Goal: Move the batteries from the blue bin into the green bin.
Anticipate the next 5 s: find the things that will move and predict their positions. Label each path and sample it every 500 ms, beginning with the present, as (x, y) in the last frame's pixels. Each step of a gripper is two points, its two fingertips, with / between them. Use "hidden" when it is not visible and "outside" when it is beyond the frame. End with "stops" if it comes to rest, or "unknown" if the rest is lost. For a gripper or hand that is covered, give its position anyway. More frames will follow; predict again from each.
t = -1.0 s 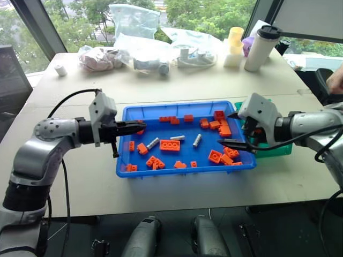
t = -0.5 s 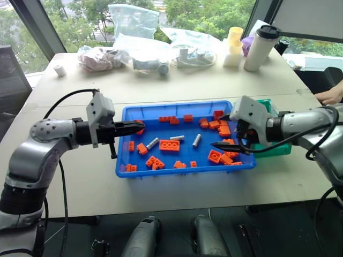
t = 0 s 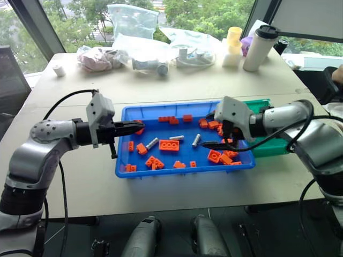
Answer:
silver battery: (152, 143) (150, 144) (147, 145) (179, 131) (235, 108) (260, 127) (257, 135) hidden hidden hidden (255, 134)
silver battery: (177, 138) (174, 138) hidden hidden (173, 125) (174, 125) (175, 125) (173, 125) (176, 125) (202, 125) (259, 125)
left gripper: (145, 125)/(145, 127) (141, 122)/(141, 124) (141, 123)/(141, 125) (146, 122)/(146, 124) (154, 122)/(154, 124) (158, 120)/(158, 123) (156, 120)/(156, 123) (148, 120)/(148, 122) (147, 120)/(147, 122) (150, 120)/(150, 122) (158, 119)/(158, 122)
right gripper: (205, 117)/(200, 144) (159, 124)/(158, 147) (149, 135)/(149, 150) (182, 128)/(181, 135) (240, 107)/(237, 112) (258, 123)/(255, 126) (196, 100)/(184, 122) (179, 117)/(171, 133) (176, 119)/(171, 131) (203, 122)/(199, 127) (263, 122)/(257, 126)

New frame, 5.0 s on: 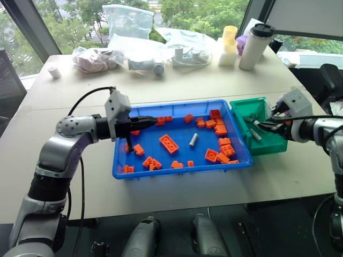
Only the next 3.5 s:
silver battery: (255, 134) (263, 134) hidden hidden hidden (266, 135) (264, 135) (263, 134)
silver battery: (259, 125) hidden hidden hidden hidden (255, 122) (253, 121) (251, 121)
silver battery: (193, 140) (194, 140) (194, 140) (194, 140) (196, 139) (242, 95) (253, 127) (256, 139)
right gripper: (263, 122)/(257, 126) (231, 102)/(214, 119) (199, 134)/(190, 152) (199, 132)/(189, 149) (197, 133)/(190, 145) (241, 89)/(229, 101) (261, 102)/(245, 117) (264, 103)/(245, 123)

